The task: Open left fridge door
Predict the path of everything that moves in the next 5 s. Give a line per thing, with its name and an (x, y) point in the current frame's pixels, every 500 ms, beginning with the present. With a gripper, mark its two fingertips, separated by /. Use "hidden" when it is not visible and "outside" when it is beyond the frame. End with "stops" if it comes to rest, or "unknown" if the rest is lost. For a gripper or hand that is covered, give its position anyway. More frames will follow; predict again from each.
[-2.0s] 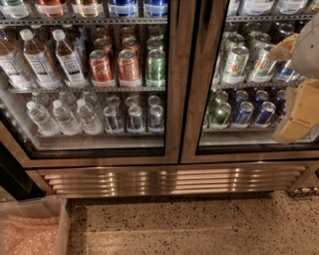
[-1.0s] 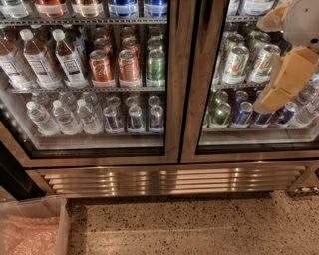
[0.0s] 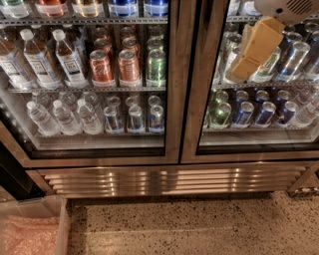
yellow two-finger gripper: (240, 0)/(228, 78) (237, 1)/(226, 78) (222, 6)/(216, 82) (207, 13)/(202, 85) (209, 14)/(204, 86) (202, 12)/(195, 82) (193, 6)/(185, 77) (193, 5)/(183, 75) (192, 3)/(182, 72) stops

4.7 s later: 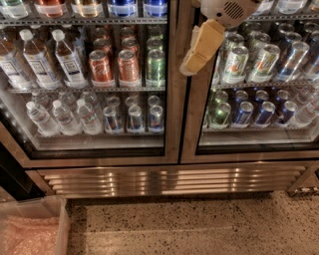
yellow two-finger gripper: (192, 3)/(182, 72) (193, 1)/(182, 73) (193, 1)/(181, 73) (192, 3)/(180, 71) (192, 5)/(179, 58) (192, 6)/(180, 42) (192, 7)/(182, 36) (192, 7)/(182, 35) (192, 7)/(182, 34) (193, 11)/(181, 40) (193, 11)/(181, 40)

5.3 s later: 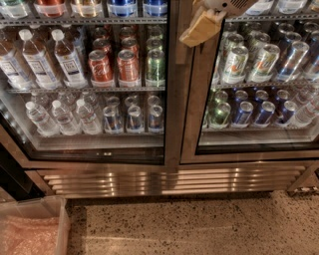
yellow two-finger gripper: (193, 10)/(180, 39) (193, 11)/(180, 40) (193, 12)/(180, 40) (193, 12)/(180, 40) (192, 16)/(180, 53) (192, 26)/(181, 66) (190, 40)/(184, 69) (193, 38)/(189, 75) (195, 36)/(194, 81) (194, 38)/(195, 82) (188, 47)/(185, 71)

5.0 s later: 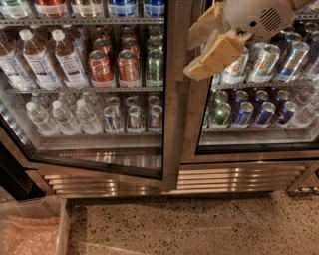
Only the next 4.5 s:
steel-framed glass fridge door: (97, 89) (97, 90) (97, 91) (96, 94) (96, 97) (92, 104) (78, 116) (32, 187) (19, 192) (14, 184)
yellow two-finger gripper: (188, 47)/(185, 71) (185, 49)/(182, 63) (184, 50)/(181, 60) (189, 50)/(189, 56) (198, 46)/(201, 58) (219, 46)/(224, 59) (224, 48)/(230, 60) (224, 47)/(228, 67) (225, 44)/(223, 89) (236, 11)/(229, 117)

